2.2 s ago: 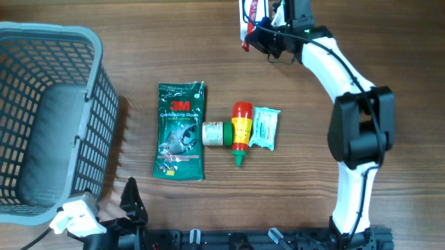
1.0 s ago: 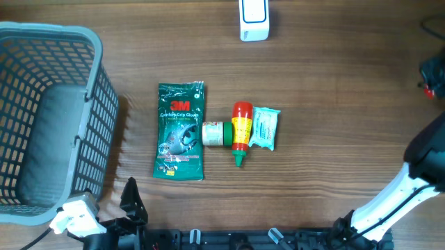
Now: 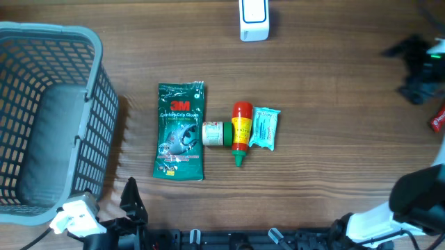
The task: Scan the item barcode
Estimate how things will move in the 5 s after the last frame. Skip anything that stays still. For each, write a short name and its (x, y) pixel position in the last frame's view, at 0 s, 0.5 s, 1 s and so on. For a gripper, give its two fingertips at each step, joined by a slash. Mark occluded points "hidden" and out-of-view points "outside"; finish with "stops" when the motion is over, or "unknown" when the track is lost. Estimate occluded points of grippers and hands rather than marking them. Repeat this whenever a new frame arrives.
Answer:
light teal wipes pack: (264, 128) (264, 128) (264, 128) (262, 128) (253, 135) (245, 139) (238, 140) (227, 127) (254, 50) hidden hidden
robot's right gripper: (376, 54)/(393, 87) (274, 102)/(300, 109) (251, 122)/(273, 121) (259, 127)/(266, 126) (253, 131)/(254, 130) (237, 130)/(237, 130) (224, 141)/(223, 140) (229, 126)/(229, 125) (259, 60)/(260, 59) (263, 25)/(264, 25) (265, 23)/(266, 22)

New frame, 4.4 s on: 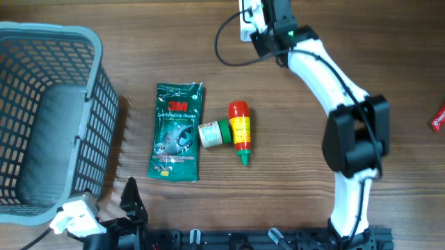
light teal wipes pack: hidden hidden (387, 58) (398, 65) (412, 73) (426, 81) stops
robot's right gripper: (264, 31)/(265, 30) (260, 22)/(262, 21) (351, 35)/(353, 35) (439, 72)/outside (431, 47)/outside (298, 50)/(324, 67) (208, 119)/(240, 110) (203, 136)/(234, 126) (200, 131)/(232, 125) (205, 141)/(233, 126) (213, 134)/(230, 123)

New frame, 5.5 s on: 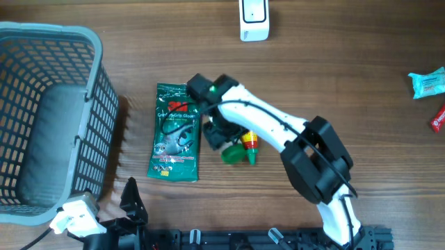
small jar with green lid: (229, 147) (235, 155) (237, 172) (250, 161) (273, 144) (296, 138) (316, 133) (322, 132) (315, 133) (319, 129) (317, 132)
robot's right gripper: (219, 147)/(237, 138) (226, 159)/(244, 150) (227, 175)/(246, 167) (230, 166)/(249, 167) (283, 128)/(300, 137) (300, 125)/(324, 131) (300, 107)/(329, 113) (321, 103)/(336, 137) (320, 108)/(327, 142) (314, 111)/(321, 142) (308, 117)/(327, 139)

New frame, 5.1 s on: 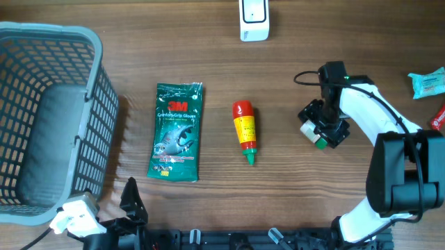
small jar with green lid: (316, 133) (283, 128) (264, 119) (254, 109) (245, 99) (270, 111) (294, 120) (294, 119) (298, 112) (289, 96) (288, 91)
robot's right gripper: (306, 124)/(326, 143) (264, 120)/(279, 139) (260, 105)/(262, 125) (262, 101)/(257, 97) (244, 96)/(241, 92) (259, 104)/(280, 107) (284, 104)/(316, 111) (297, 123)/(302, 124) (294, 127)/(297, 128) (293, 105)/(301, 109) (279, 88)/(297, 100)

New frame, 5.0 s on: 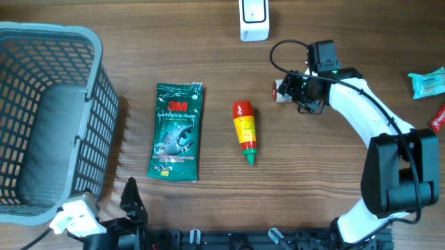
small jar with green lid: (288, 91) (289, 94) (292, 94) (295, 94) (298, 95) (293, 90) (301, 99) (318, 108) (308, 109) (303, 107) (307, 102)
robot's right gripper: (279, 88)/(297, 100) (277, 79)/(301, 92) (276, 101)/(295, 108) (277, 87)/(306, 99) (295, 81)/(314, 106) (295, 74)/(307, 89) (295, 94)/(317, 96) (299, 97)/(333, 94) (287, 112)/(317, 112) (285, 99)/(304, 101) (300, 92)/(320, 95)

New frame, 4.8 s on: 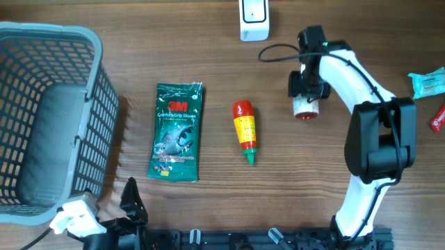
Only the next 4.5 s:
small jar with green lid: (306, 103) (307, 112) (305, 130) (308, 136) (310, 137) (308, 136) (308, 136) (308, 138) (305, 145) (302, 146)
robot's right gripper: (294, 94)/(313, 95) (307, 105)/(325, 115) (297, 123)/(317, 131) (303, 128)/(327, 145) (302, 106)/(334, 122) (330, 103)/(365, 127) (307, 111)/(336, 128) (303, 122)/(324, 136) (304, 137)/(323, 148) (297, 138)/(313, 153)

